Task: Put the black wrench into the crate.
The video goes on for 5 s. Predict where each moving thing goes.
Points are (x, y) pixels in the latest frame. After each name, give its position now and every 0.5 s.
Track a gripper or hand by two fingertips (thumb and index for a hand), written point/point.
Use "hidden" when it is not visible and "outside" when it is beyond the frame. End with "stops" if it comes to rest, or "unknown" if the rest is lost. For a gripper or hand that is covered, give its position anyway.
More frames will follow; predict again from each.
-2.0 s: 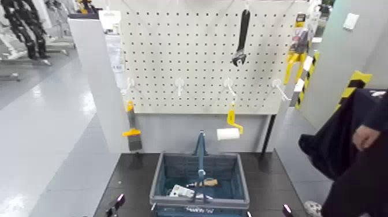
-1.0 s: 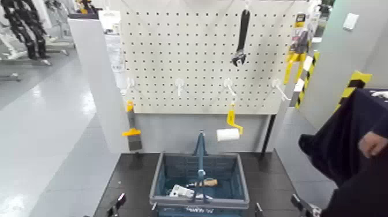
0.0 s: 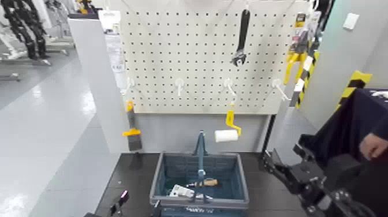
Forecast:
red and white tube: (115, 50) (115, 50) (115, 50) (114, 49) (112, 44) (111, 38) (112, 43) (111, 49) (111, 49) (111, 49) (115, 48)
human hand on the right: (360, 150)/(369, 160) (356, 147)/(364, 157) (347, 139)/(351, 147) (351, 133)/(353, 141) outside outside outside outside outside outside outside
human hand on the left: outside outside outside (161, 7)/(153, 2) (109, 6)/(102, 3) (112, 3)/(100, 1) (114, 6)/(99, 4) (109, 9)/(98, 8) (106, 11)/(96, 7) outside outside
robot's left gripper: (128, 196)/(160, 205) (131, 194)/(162, 203) (134, 192)/(164, 202) (135, 191)/(166, 201) (136, 190)/(166, 200) (136, 189)/(167, 199) stops
robot's right gripper: (265, 156)/(295, 148) (261, 128)/(291, 119) (259, 104)/(287, 93) (252, 87)/(280, 75) (246, 76)/(272, 63) (241, 67)/(266, 53) (236, 61)/(260, 46) (231, 59)/(252, 46) (233, 50)/(240, 46) (236, 48)/(237, 47) (237, 45)/(238, 45)

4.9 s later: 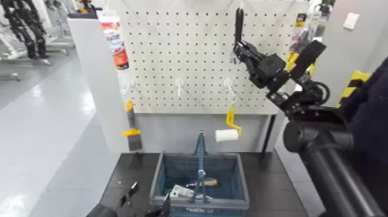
black adjustable wrench: (238, 37) (246, 22) (245, 25) (237, 55) (234, 90) (231, 118) (228, 138) (225, 153) (224, 164) (219, 181) (215, 193)
human hand on the right: outside outside outside (347, 151)/(353, 159) (332, 145)/(339, 153) (325, 142)/(332, 151) (326, 143)/(334, 151) stops
robot's right gripper: (237, 46)/(238, 46) (245, 30)/(247, 29) (247, 32)/(248, 31) (235, 65)/(236, 65) (235, 99)/(236, 98) (231, 124)/(232, 124) (228, 145)/(229, 145) (226, 160)/(227, 160) (225, 171)/(225, 170) (222, 175)/(231, 171) (222, 180)/(241, 171)

